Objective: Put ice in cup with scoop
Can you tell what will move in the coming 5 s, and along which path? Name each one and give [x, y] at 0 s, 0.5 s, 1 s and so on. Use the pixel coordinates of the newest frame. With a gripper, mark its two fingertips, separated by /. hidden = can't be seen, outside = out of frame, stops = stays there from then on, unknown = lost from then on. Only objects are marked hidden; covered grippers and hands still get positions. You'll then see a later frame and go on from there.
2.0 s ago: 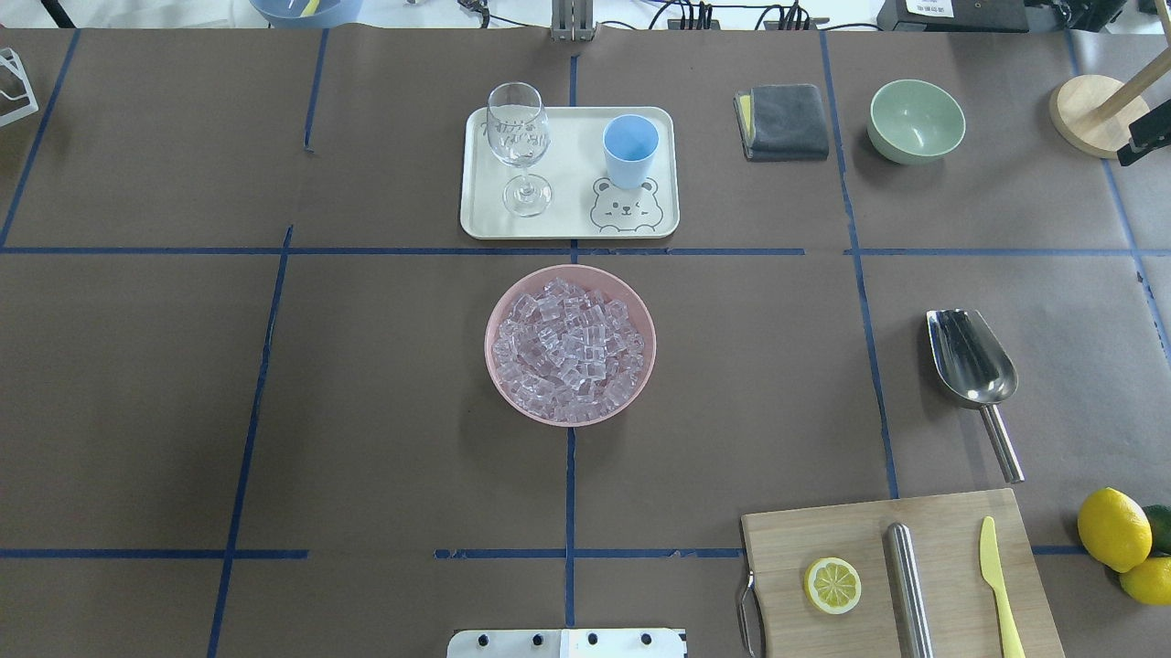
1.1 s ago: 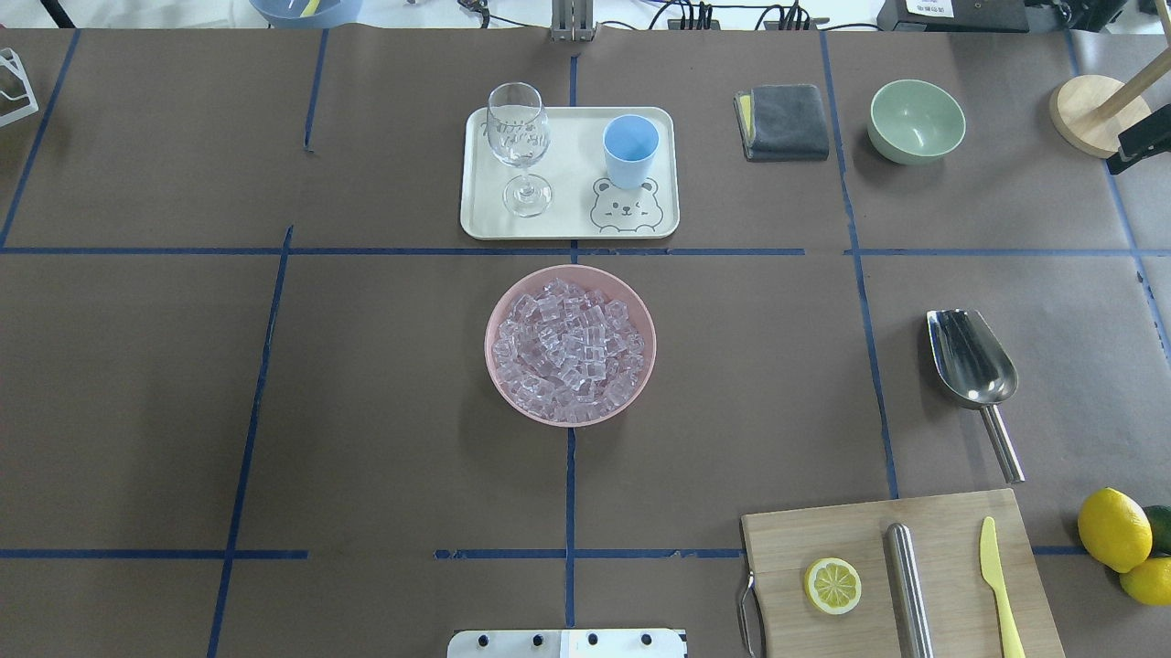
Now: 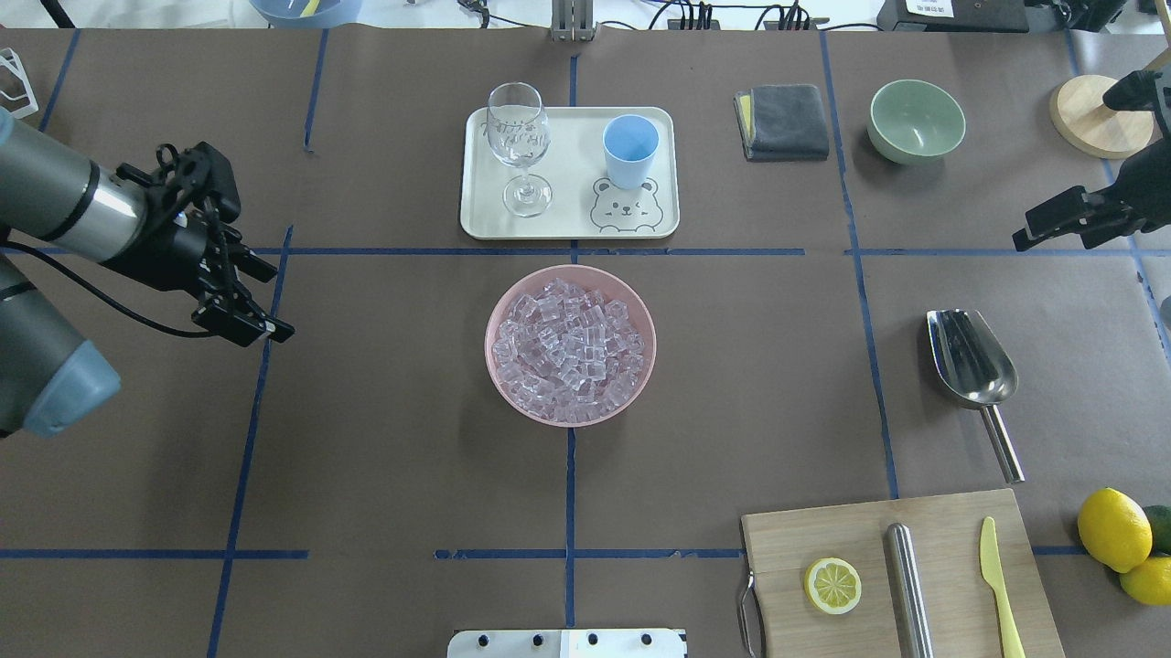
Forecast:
robot's left gripper: [277, 281]/[290, 335] [373, 311]/[380, 373] [446, 352]/[449, 413] [470, 339]/[477, 401] [475, 333]/[483, 396] stops
robot's right gripper: [1017, 244]/[1081, 242] [1013, 300]/[1080, 299] [1002, 336]/[1072, 335] [1009, 366]/[1080, 364] [978, 408]/[1052, 408] [984, 435]/[1056, 438] [966, 438]/[1037, 440] [959, 440]/[1030, 440] [960, 446]/[1023, 446] [978, 448]/[999, 448] [971, 439]/[987, 438]

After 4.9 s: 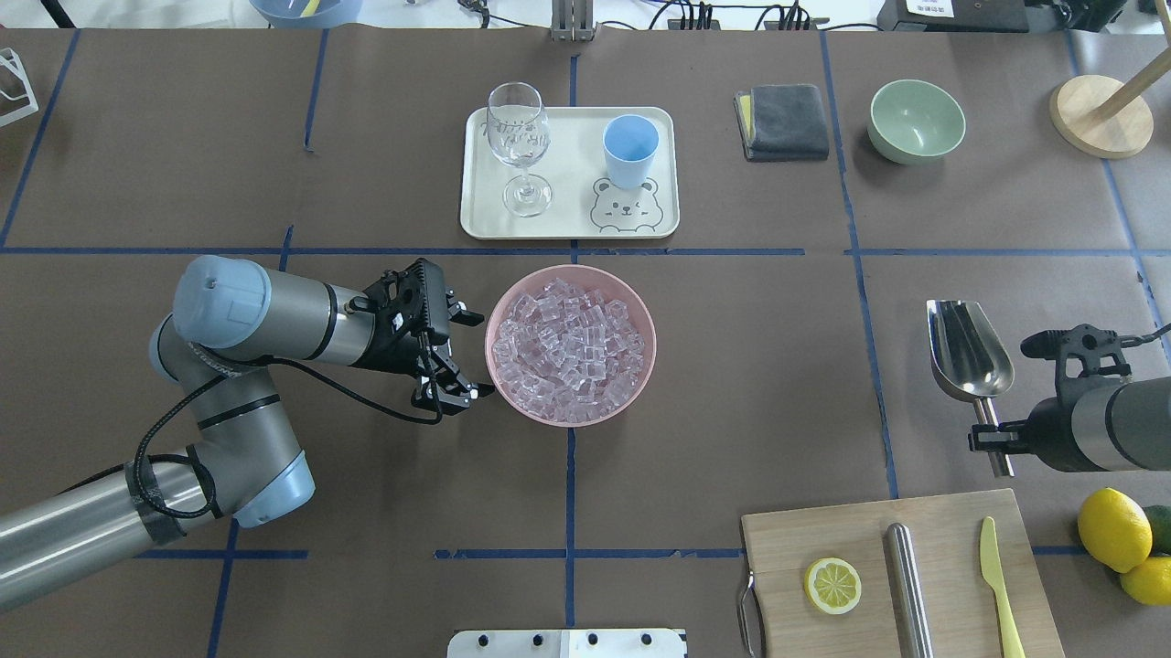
metal scoop: [973, 371] [959, 339] [888, 338] [768, 313] [727, 335] [694, 361] [676, 383] [682, 394] [678, 364] [673, 351] [652, 353]
robot's right gripper: [972, 441]/[989, 441] [964, 416]/[980, 415] [900, 418]/[914, 414] [796, 393]/[812, 386] [731, 410]/[748, 400] [717, 433]/[733, 421] [745, 445]/[756, 428] [754, 427]/[762, 409] [748, 388]/[756, 370] [744, 377]/[752, 358] [732, 374]/[739, 356]

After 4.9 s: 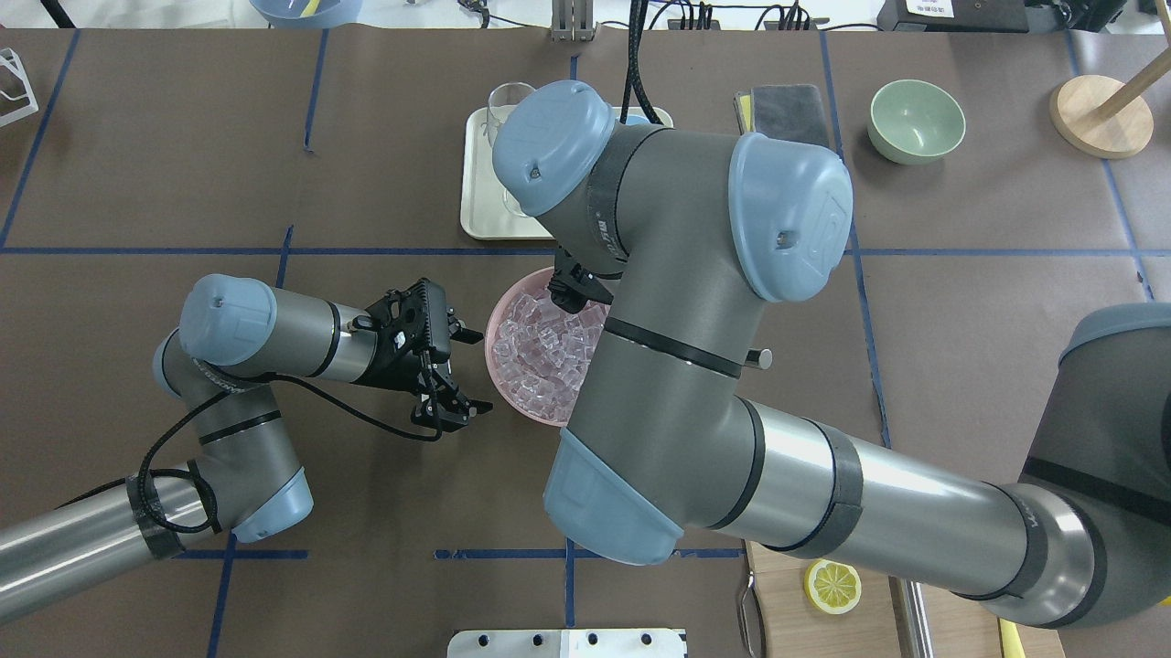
metal scoop: [653, 353] [643, 355] [628, 358] [608, 361] [603, 364] [617, 369] [629, 369] [638, 373] [646, 377] [637, 370] [624, 361]
pink bowl of ice: [571, 345] [571, 345] [571, 345] [570, 347] [569, 347] [572, 347] [582, 344] [589, 345] [597, 347] [588, 344] [576, 340]
robot's right gripper: [732, 374]/[739, 355] [728, 383]/[735, 365] [715, 386]/[720, 368] [694, 393]/[699, 375] [686, 394]/[691, 376] [698, 400]/[703, 383] [706, 394]/[712, 378] [712, 400]/[718, 384] [719, 407]/[724, 392] [713, 406]/[719, 390] [697, 402]/[703, 387]

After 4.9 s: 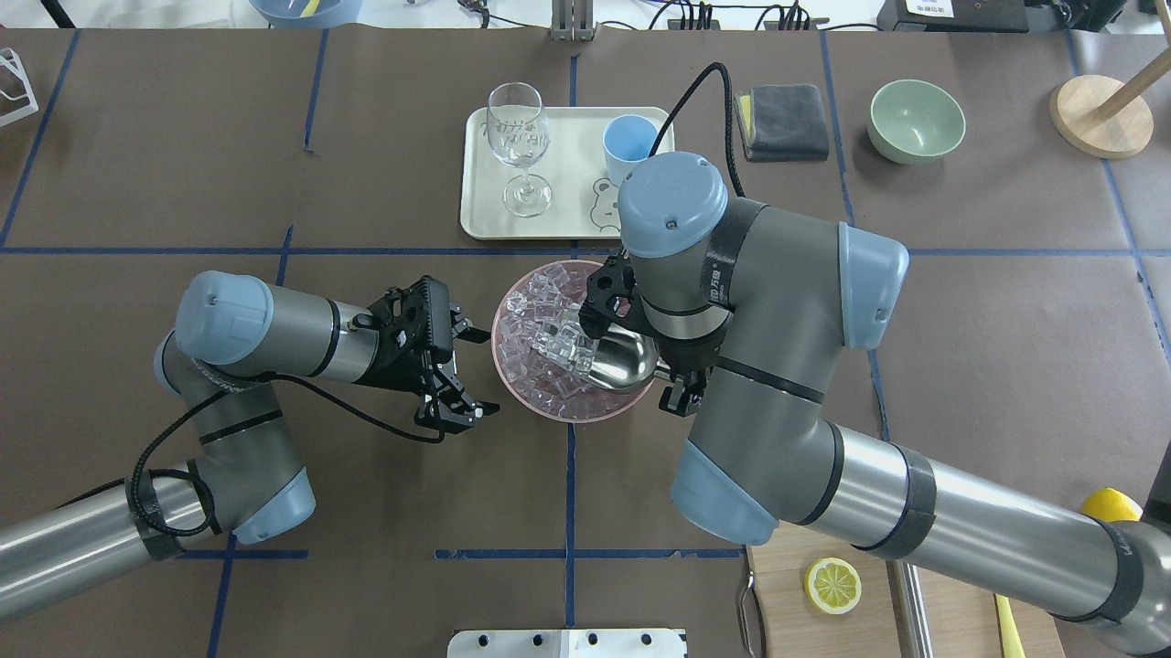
metal scoop: [624, 362] [624, 353] [625, 343] [659, 297] [692, 253] [695, 211] [680, 179] [678, 170] [676, 160] stops
robot's left gripper: [487, 344]/[493, 410] [486, 343]/[493, 408] [486, 341]/[492, 407] [480, 331]/[487, 396] [462, 325]/[471, 391] [460, 324]/[469, 390] [461, 326]/[469, 391] [461, 329]/[469, 394] stops
robot's right gripper: [699, 402]/[705, 387] [700, 406]/[706, 391] [700, 407]/[709, 392] [709, 383]/[723, 371] [727, 340]/[744, 333] [723, 295]/[740, 290] [711, 261]/[727, 255] [719, 250]/[735, 244] [712, 233]/[726, 226] [721, 236]/[736, 228] [731, 237]/[746, 229]

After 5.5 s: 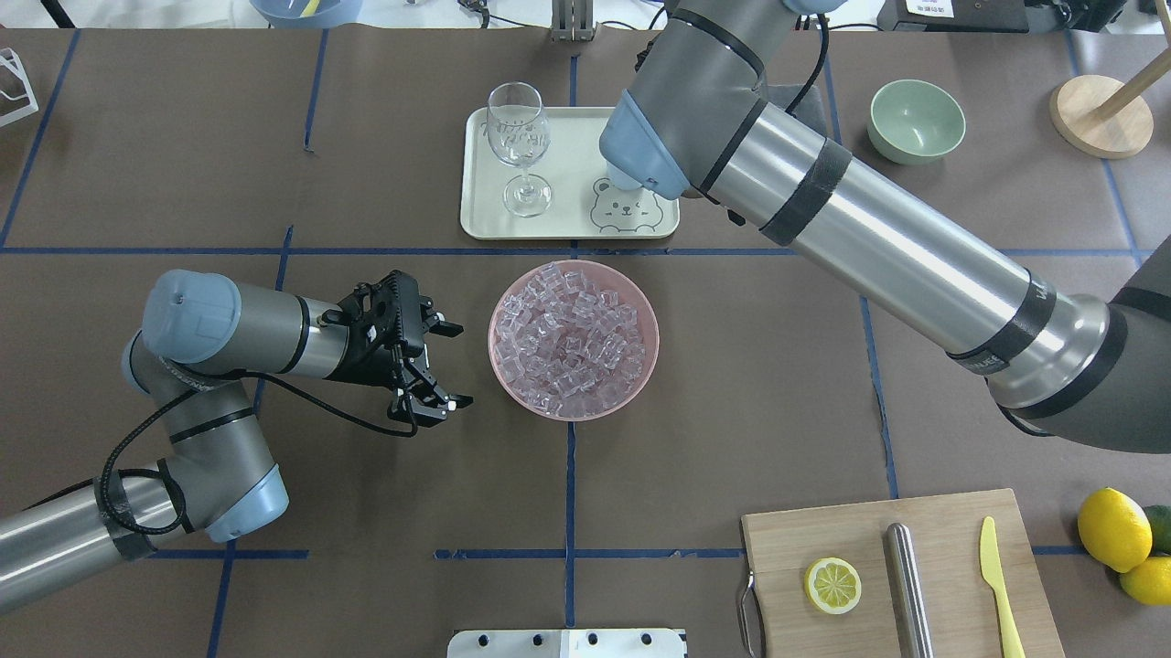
metal scoop: [670, 154] [664, 148] [658, 143] [673, 142] [753, 171] [857, 219] [923, 267] [941, 312] [939, 331] [935, 349] [936, 351]
robot's left gripper: [459, 338]/[467, 402] [459, 337]/[467, 402] [459, 337]/[467, 402] [459, 337]/[466, 402] [447, 328]/[457, 391] [431, 303]/[445, 364] [423, 285]/[438, 346] stops
robot's right gripper: [739, 223]/[754, 215] [747, 220]/[762, 211] [752, 219]/[766, 210] [752, 217]/[767, 207] [799, 252]/[815, 244] [874, 302]/[892, 299] [930, 351]/[949, 350] [948, 395]/[966, 393] [945, 421]/[961, 420] stops

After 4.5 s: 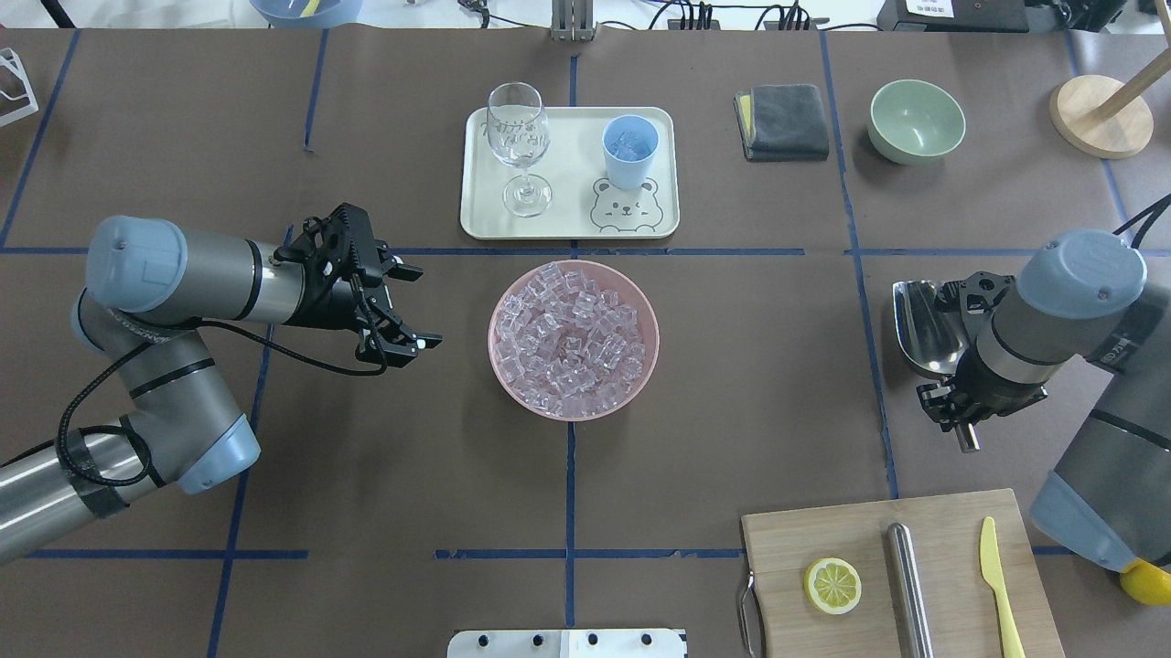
robot's left gripper: [421, 281]/[437, 342] [421, 281]/[437, 342] [421, 281]/[437, 342] [421, 281]/[437, 342] [389, 266]/[408, 326] [211, 245]/[238, 304] outside/[29, 263] outside outside outside outside
robot's right gripper: [944, 425]/[960, 424] [944, 429]/[960, 428] [941, 432]/[957, 431] [919, 430]/[972, 427] [911, 422]/[984, 418] [950, 359]/[1027, 361] [1005, 296]/[1083, 300] [1054, 254]/[1129, 250] [1076, 243]/[1151, 238] [1077, 245]/[1150, 240] [1069, 241]/[1139, 236]

